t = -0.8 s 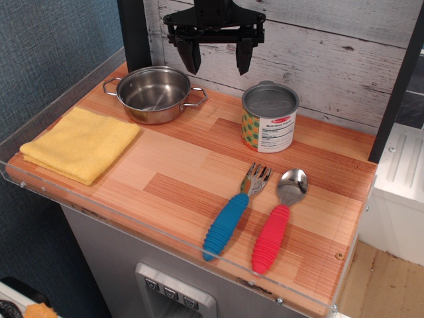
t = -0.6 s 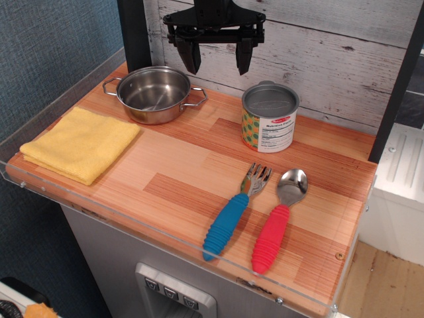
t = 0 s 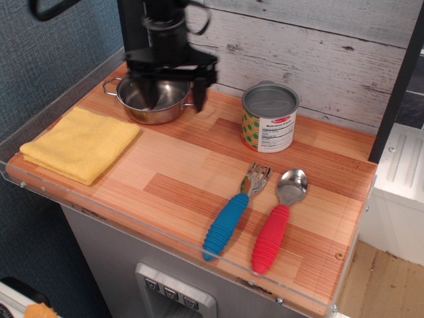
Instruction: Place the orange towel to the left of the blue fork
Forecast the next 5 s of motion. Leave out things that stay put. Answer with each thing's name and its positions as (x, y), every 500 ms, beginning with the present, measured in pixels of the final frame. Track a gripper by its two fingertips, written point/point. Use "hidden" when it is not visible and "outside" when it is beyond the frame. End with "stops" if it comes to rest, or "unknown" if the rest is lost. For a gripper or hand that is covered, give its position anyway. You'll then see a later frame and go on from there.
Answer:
folded yellow-orange towel: (81, 144) (81, 144) (81, 144) (88, 150) (101, 159) (115, 168) (136, 170) (156, 173) (170, 175) (168, 177) (162, 175)
black robot gripper: (151, 108)/(198, 111) (101, 126)/(143, 131) (87, 135)/(105, 138) (89, 147)/(97, 149) (103, 160)/(111, 162) (117, 172)/(125, 174) (137, 175)/(145, 177) (157, 178)/(165, 181) (170, 181)/(179, 183) (168, 179)/(179, 182) (160, 167)/(184, 172)

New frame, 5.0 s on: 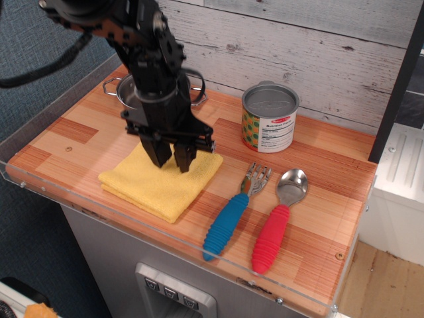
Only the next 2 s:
black robot gripper: (160, 167)/(184, 172) (156, 142)/(201, 151) (172, 114)/(219, 122) (164, 92)/(211, 98) (138, 74)/(185, 78)

